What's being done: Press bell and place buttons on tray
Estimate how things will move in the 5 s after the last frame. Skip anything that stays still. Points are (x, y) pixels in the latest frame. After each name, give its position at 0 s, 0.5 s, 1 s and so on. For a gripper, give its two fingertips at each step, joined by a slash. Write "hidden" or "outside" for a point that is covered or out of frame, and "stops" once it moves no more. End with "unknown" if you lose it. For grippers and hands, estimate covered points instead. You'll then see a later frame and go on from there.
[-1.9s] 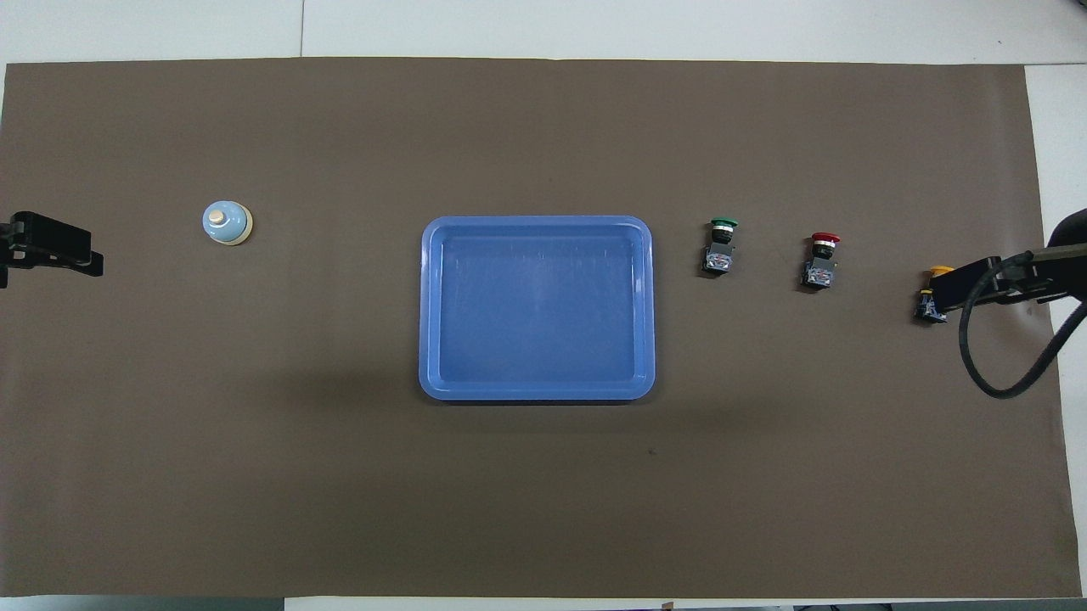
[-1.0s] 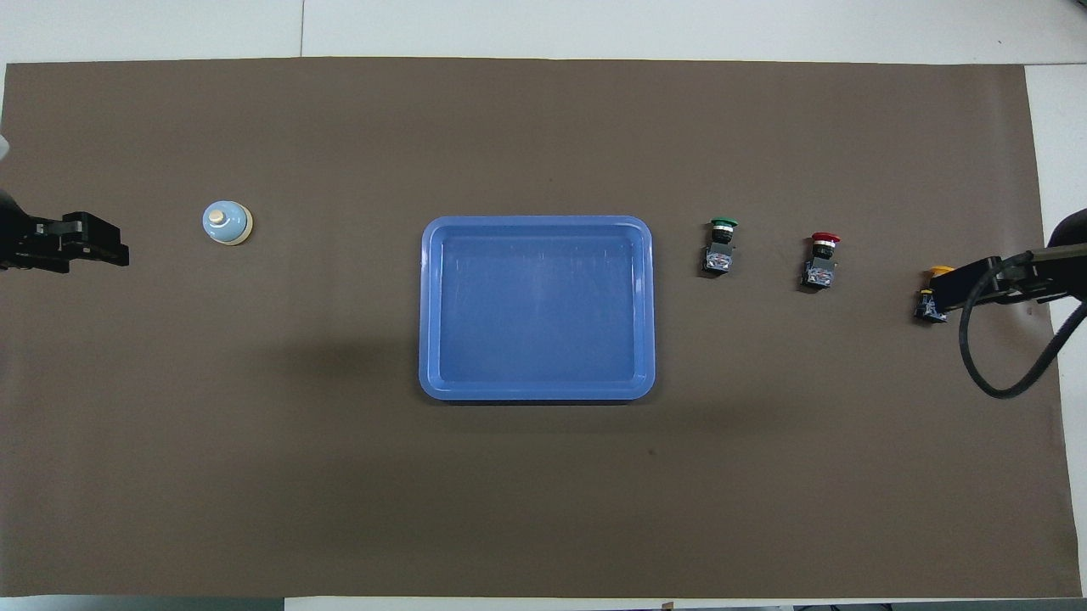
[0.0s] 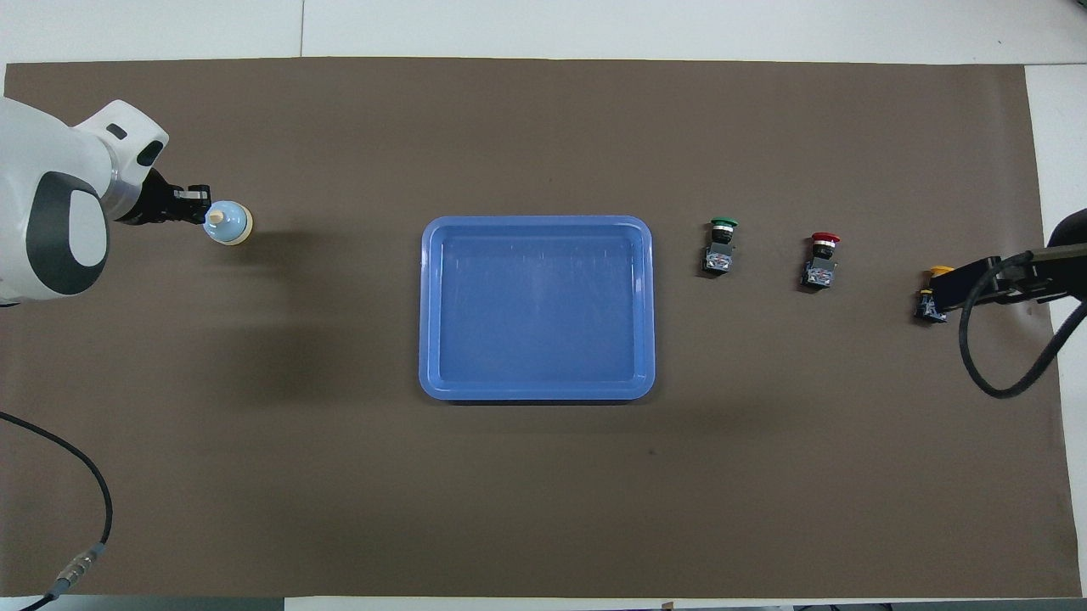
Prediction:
robot's left gripper: (196, 215)/(195, 215) (205, 215)/(204, 216) (208, 216)/(207, 216) (208, 215)/(207, 215) (160, 212)/(157, 212) (93, 225)/(28, 236) (63, 260)/outside (77, 268)/outside (90, 291)/outside stops
robot's right gripper: (1038, 291)/(942, 300) (1038, 291)/(942, 300) (1038, 291)/(942, 300) (1038, 291)/(942, 300) (1038, 291)/(942, 300) (1038, 291)/(943, 300) (1038, 291)/(943, 300) (1042, 293)/(947, 302) (1045, 293)/(949, 302) (1001, 271)/(909, 278) (847, 245)/(773, 241)

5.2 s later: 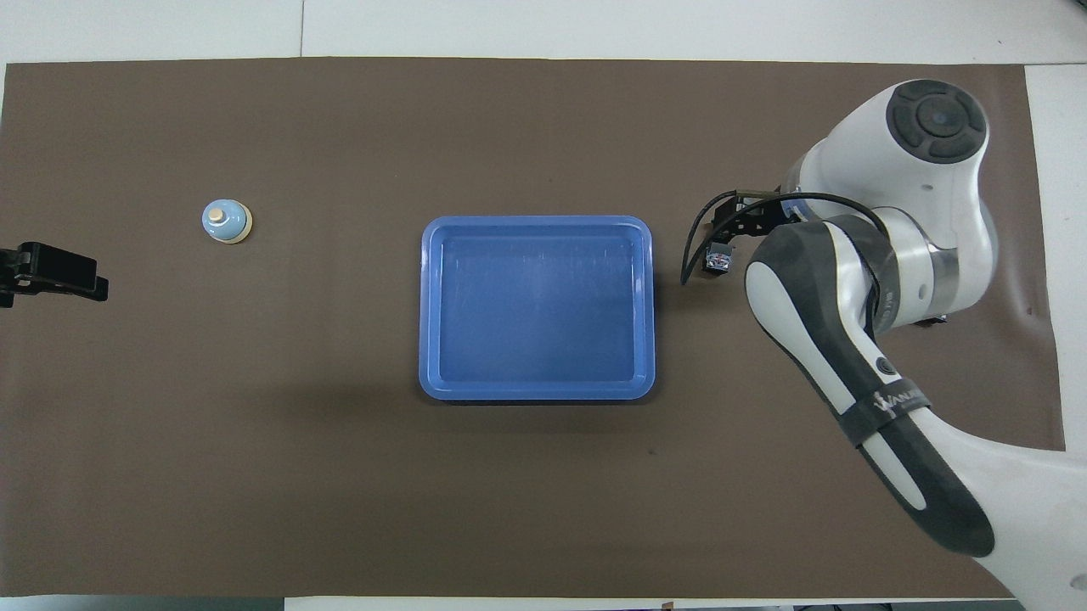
green push button: (720, 246) hidden hidden hidden hidden hidden hidden hidden hidden (594, 311) (594, 311)
robot's right gripper: (799, 242)/(731, 233) (750, 236)/(691, 226) (739, 243)/(694, 235) (727, 247)/(703, 243) (721, 234)/(694, 231) (642, 265)/(614, 263) (617, 296)/(591, 295) (611, 307)/(585, 305) (630, 305)/(571, 298) (717, 257)/(648, 241) (883, 221)/(810, 212)

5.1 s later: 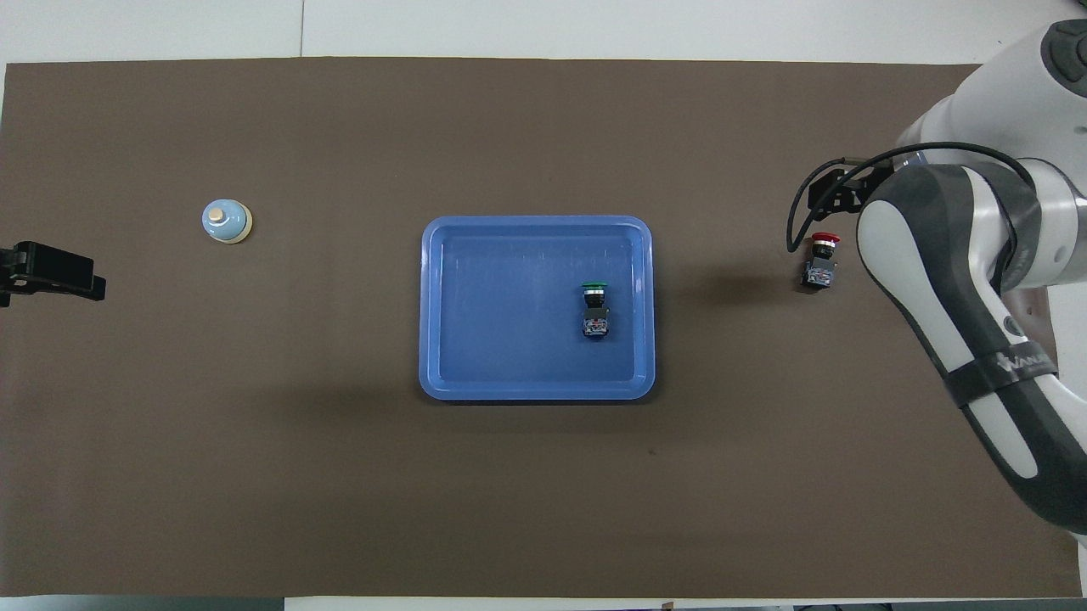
robot's right gripper: (893, 222)/(821, 213) (882, 244)/(818, 234) (856, 262)/(797, 253) (833, 268)/(800, 263) (832, 259)/(804, 255) (799, 234)/(767, 231) (648, 278)/(617, 272) (550, 315)/(522, 311) (558, 321)/(531, 317) (571, 323)/(518, 311) (615, 295)/(552, 274)

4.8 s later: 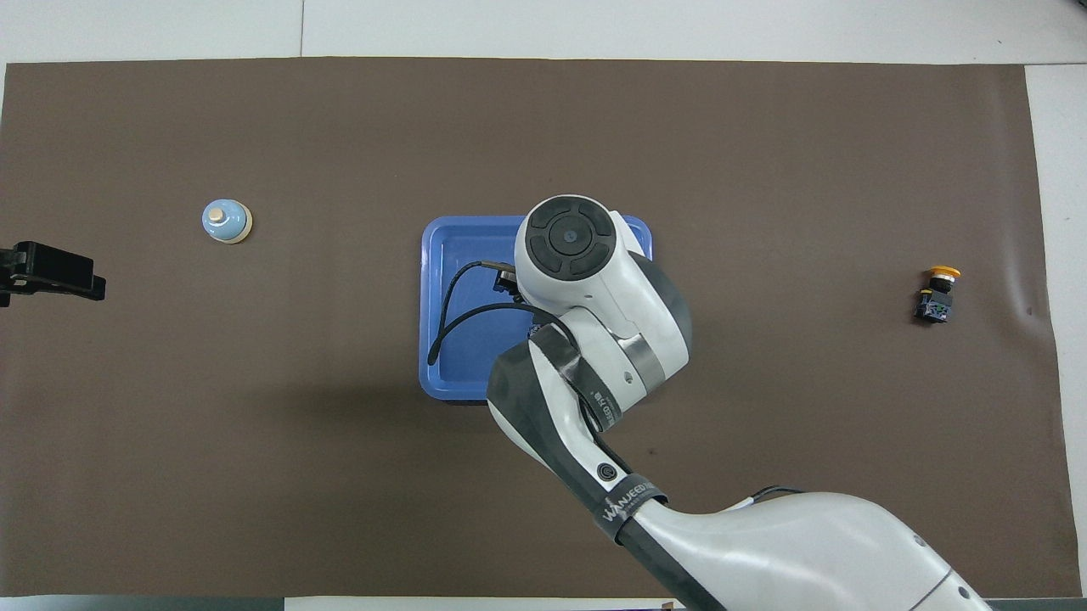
yellow push button: (938, 295) (938, 295) hidden (938, 295) (937, 295) (933, 292) (924, 285) (865, 256) hidden hidden hidden
robot's right gripper: (586, 308)/(524, 291) (735, 253)/(666, 231) (908, 227)/(836, 213) (961, 264)/(896, 248) (963, 292)/(904, 275) (945, 299)/(906, 289) (931, 296)/(906, 291) (876, 258)/(848, 254) (749, 262)/(720, 256) (603, 319)/(575, 312) (514, 333)/(488, 327)

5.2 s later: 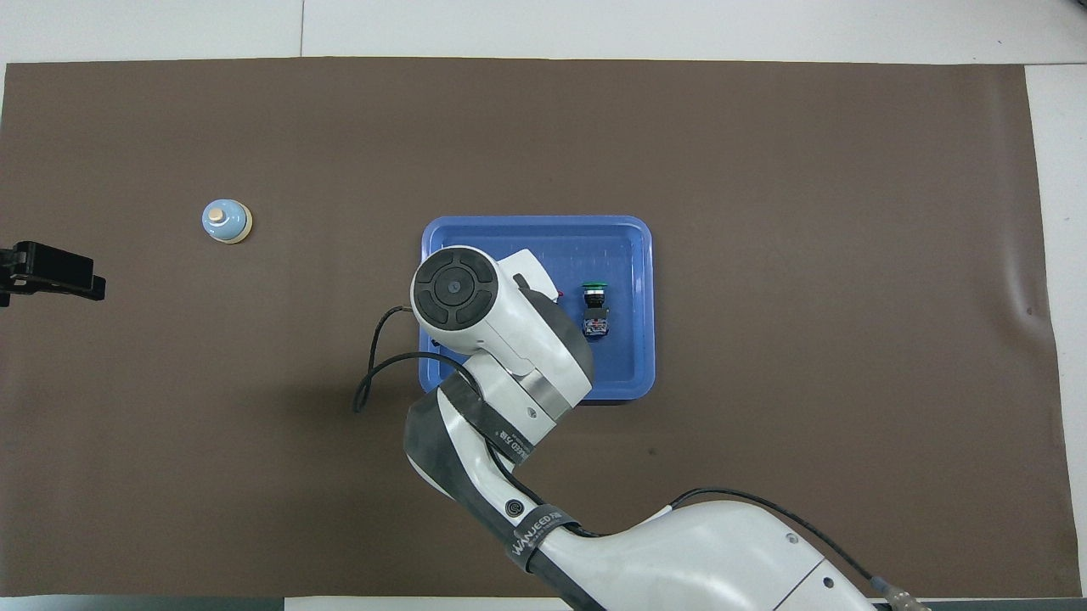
robot's left gripper: (90, 291)/(0, 298) (90, 291)/(0, 298) (90, 291)/(0, 298) (90, 291)/(0, 298) (96, 269)/(5, 275) (125, 242)/(104, 243) (190, 222)/(190, 222) (206, 212)/(205, 212) (209, 211)/(208, 211) (204, 212)/(204, 212) (194, 207)/(193, 207)
robot's right gripper: (504, 337)/(479, 332) (496, 343)/(471, 341) (508, 352)/(456, 349) (579, 294)/(515, 278) (742, 242)/(668, 230) (916, 231)/(833, 229) (1055, 295)/(954, 295) (1065, 291)/(965, 292) stops

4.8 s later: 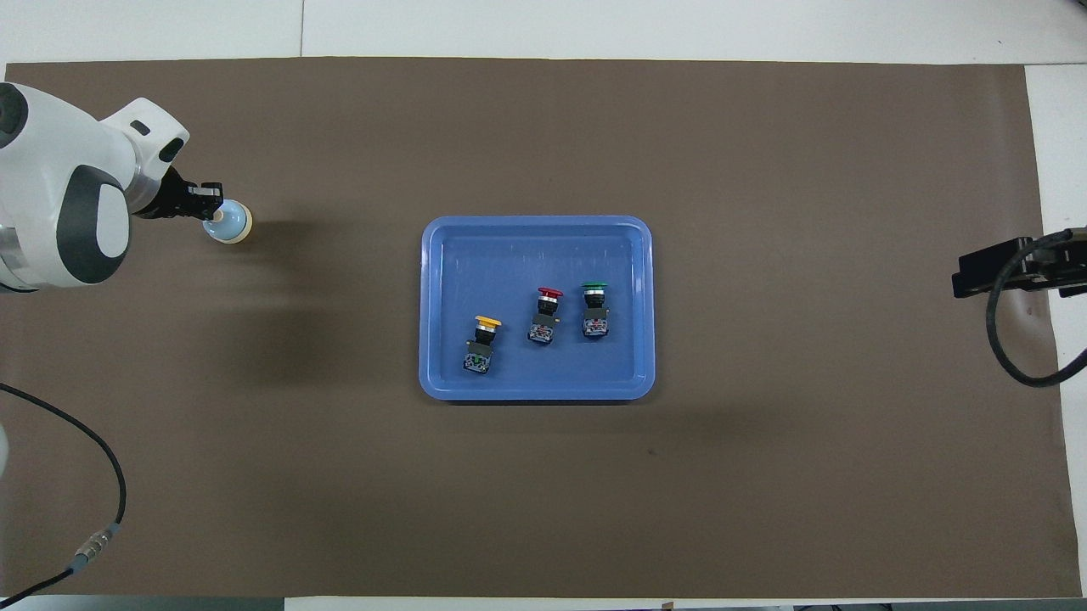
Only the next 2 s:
robot's left gripper: (204, 211)/(203, 211) (144, 210)/(131, 212) (96, 219)/(11, 232) (105, 249)/(18, 264) (121, 264)/(36, 280)

